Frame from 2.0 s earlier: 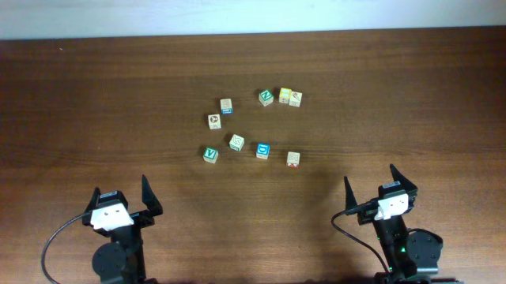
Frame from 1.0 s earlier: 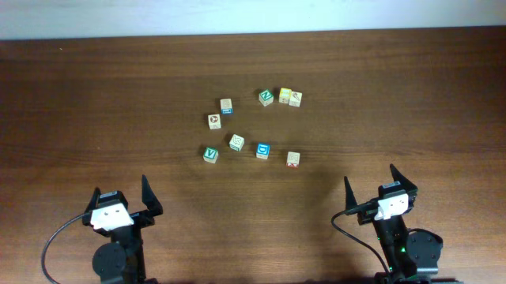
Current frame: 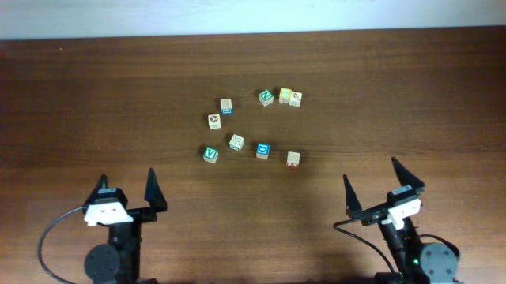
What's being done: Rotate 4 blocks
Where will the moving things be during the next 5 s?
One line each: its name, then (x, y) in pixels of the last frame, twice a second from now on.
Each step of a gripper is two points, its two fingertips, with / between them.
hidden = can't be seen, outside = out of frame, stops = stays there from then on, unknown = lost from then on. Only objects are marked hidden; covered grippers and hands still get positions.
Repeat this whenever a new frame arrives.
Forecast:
blue D block: (263, 151) (263, 151) (263, 151) (263, 151) (263, 151) (263, 151) (263, 151) (267, 149) (266, 147) (272, 145) (278, 143)
white block with red side: (293, 159) (293, 159) (293, 159) (294, 160) (293, 158) (284, 142) hidden (284, 142) hidden hidden hidden
robot's left gripper: (107, 177)/(151, 171) (100, 106)/(145, 106) (136, 93)/(177, 95) stops
robot's right gripper: (346, 174)/(389, 158) (355, 144)/(400, 125) (309, 124)/(329, 123) (285, 147)/(309, 152) (288, 154)/(298, 156) (274, 124)/(290, 127) (250, 145)/(268, 147) (256, 147)/(275, 147) (265, 141)/(273, 141) (276, 138)/(284, 139) (290, 127)/(302, 129)

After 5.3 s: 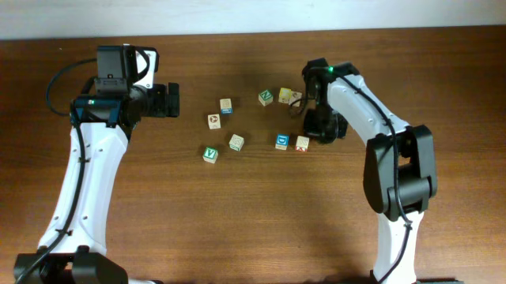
green V block: (210, 155) (210, 155) (210, 155) (210, 155) (210, 155) (210, 155) (210, 155) (210, 155) (214, 156) (247, 140) (248, 140)
white picture block with green side: (236, 143) (236, 143) (236, 143) (240, 144) (249, 142) (252, 141) (256, 141) hidden hidden (264, 141) (266, 140)
blue D block: (281, 142) (276, 142) (270, 142) (267, 142) (269, 142) (270, 142) (271, 142) hidden hidden (276, 141) (277, 141)
white block with red side: (302, 144) (292, 143) (282, 142) (278, 142) (280, 142) hidden (283, 142) (285, 142) stops
robot's right gripper: (321, 143)/(321, 143) (287, 141)/(290, 142) (227, 123)/(252, 125) (234, 141)/(247, 143) (246, 138)/(258, 138) (235, 126)/(246, 125) (246, 137)/(247, 137) (226, 130)/(240, 130) (207, 152)/(220, 153) (242, 136)/(252, 136) (239, 124)/(247, 123)

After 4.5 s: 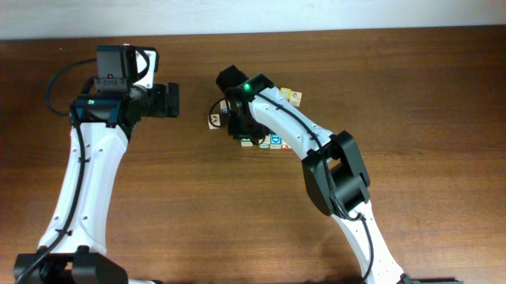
green V block: (247, 140) (248, 140) (250, 140) (254, 141) (258, 141) (263, 142) (263, 142) (262, 142) (260, 142) (256, 140) (249, 139)
blue D block: (276, 141) (277, 141) hidden hidden hidden (285, 142) (285, 142) (285, 142) (283, 142) (277, 138) (265, 133)
white block with red side: (287, 141) (289, 141) hidden hidden hidden (297, 143) (297, 143) (297, 143) (294, 143) (289, 137) (274, 129)
robot's left gripper: (134, 92)/(176, 95) (134, 92)/(176, 95) (134, 92)/(176, 95) (134, 92)/(176, 95) (152, 94)/(190, 97) (233, 119)/(233, 119) (256, 136)/(256, 136) (257, 139)/(257, 139) (257, 139)/(257, 139) (252, 138)/(252, 138) (243, 137)/(243, 137)
robot's right gripper: (242, 136)/(252, 136) (239, 124)/(247, 123) (243, 136)/(243, 136) (248, 125)/(256, 126) (327, 112)/(336, 114) (328, 115)/(333, 116) (311, 139)/(311, 139) (306, 141)/(306, 141) (302, 142)/(302, 142) (296, 135)/(296, 135) (282, 128)/(282, 128)

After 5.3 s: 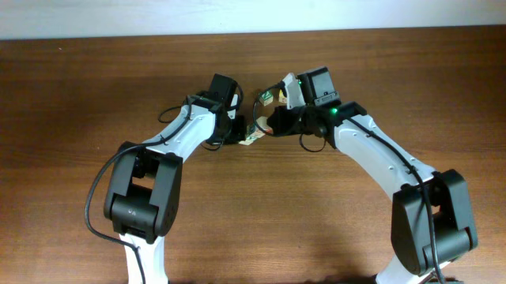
blue D block: (259, 130) (254, 130) (248, 130) stops
white block with red side: (264, 125) (256, 125) (247, 125) stops
robot's left gripper: (240, 138)/(240, 138) (245, 138)/(245, 138) (238, 134)/(238, 134) (211, 93)/(211, 93) (189, 88)/(189, 88) (146, 90)/(182, 83) (146, 90)/(182, 83) (145, 89)/(181, 81) (144, 88)/(181, 80) (144, 88)/(181, 80) (121, 76)/(162, 65)
robot's right gripper: (268, 123)/(268, 123) (256, 123)/(256, 123) (244, 125)/(244, 125) (242, 123)/(246, 122) (241, 121)/(244, 121) (241, 120)/(243, 120) (244, 113)/(244, 113) (372, 187)/(423, 178) (374, 167)/(424, 161) (351, 174)/(393, 167) (351, 174)/(393, 167)

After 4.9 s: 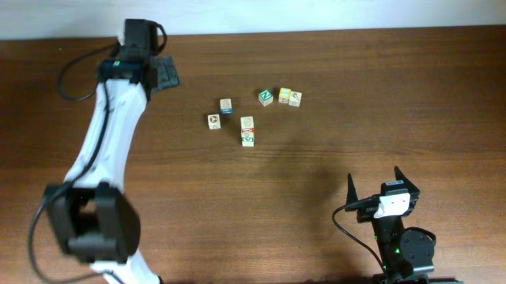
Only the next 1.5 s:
robot's left gripper: (128, 85)/(167, 76) (124, 172)/(168, 172) (119, 179)/(165, 178) (119, 179)/(165, 178)

